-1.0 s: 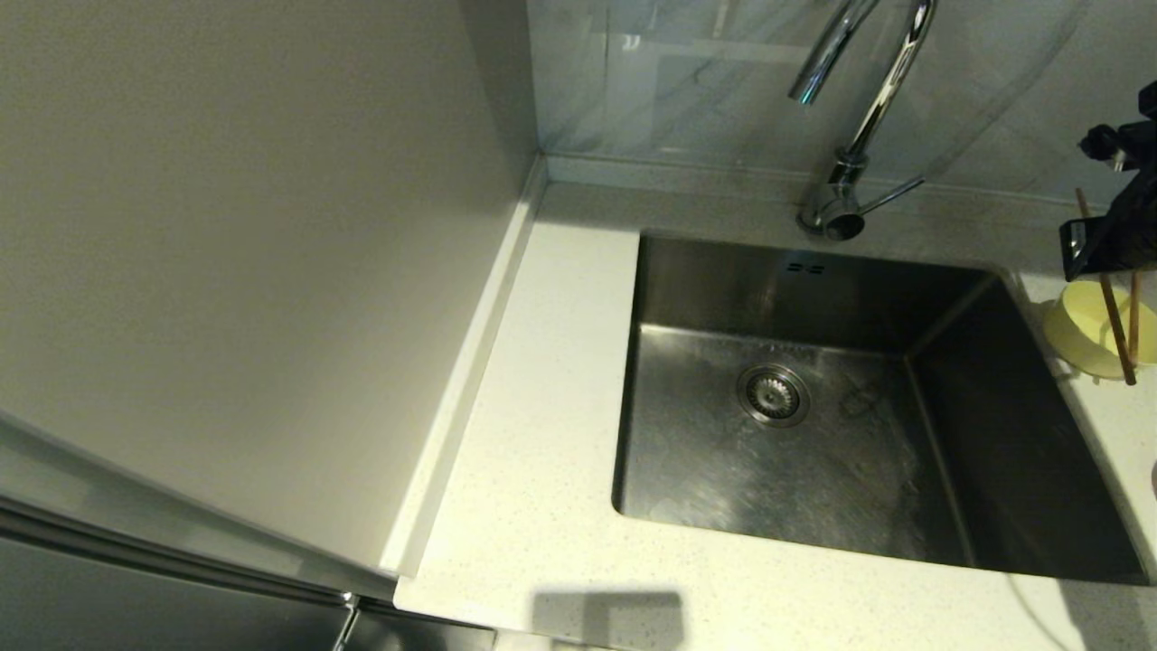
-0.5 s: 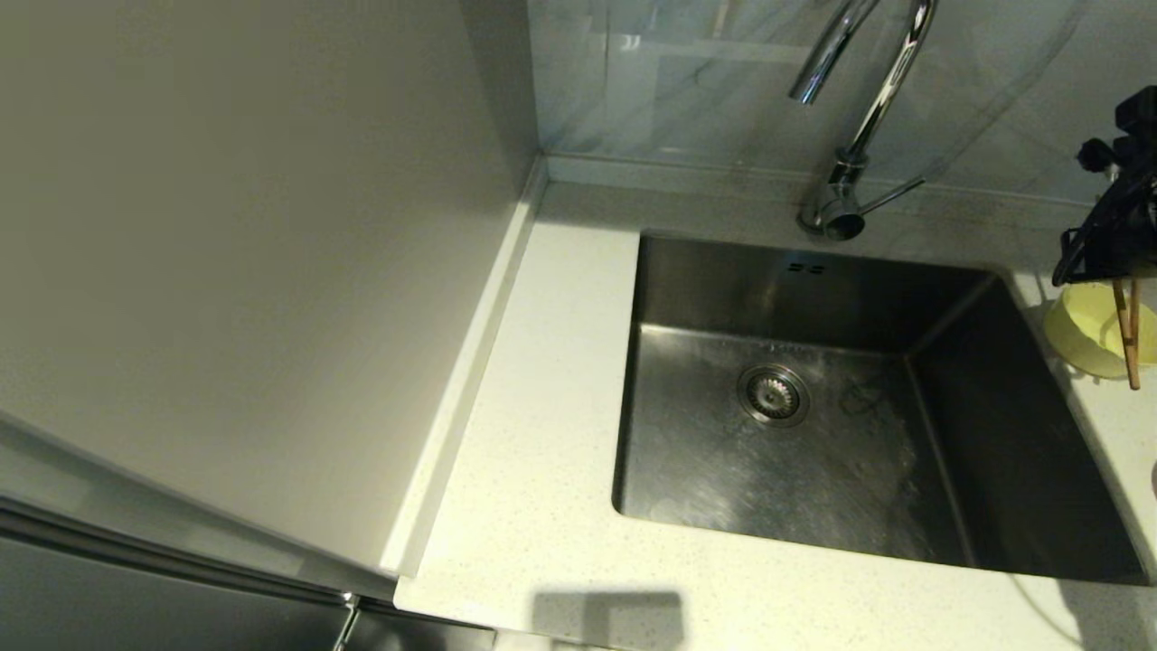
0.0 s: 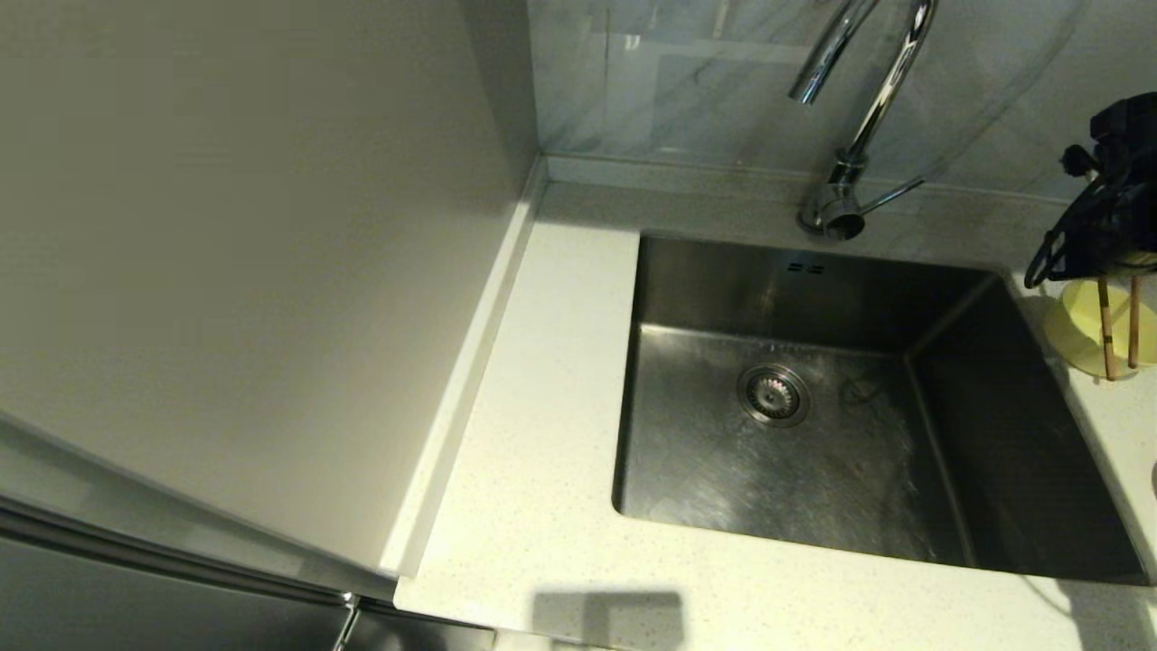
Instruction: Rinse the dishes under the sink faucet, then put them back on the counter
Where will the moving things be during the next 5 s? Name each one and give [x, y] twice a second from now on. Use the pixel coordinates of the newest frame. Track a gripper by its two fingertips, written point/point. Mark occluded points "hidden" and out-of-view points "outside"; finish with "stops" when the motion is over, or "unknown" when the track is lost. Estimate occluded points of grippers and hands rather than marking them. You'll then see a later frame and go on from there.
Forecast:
brown wooden chopstick: [1103, 298] [1105, 304] [1114, 302] [1118, 303] [1130, 307] [1123, 296] stops
robot's right gripper: [1098, 272]/[1103, 272] [1101, 274]/[1106, 274] [1109, 272]/[1114, 271] [1105, 275]/[1110, 274] [1078, 280]/[1132, 273] [1059, 283]/[1148, 271] [1056, 279]/outside [1086, 230]/outside outside outside outside

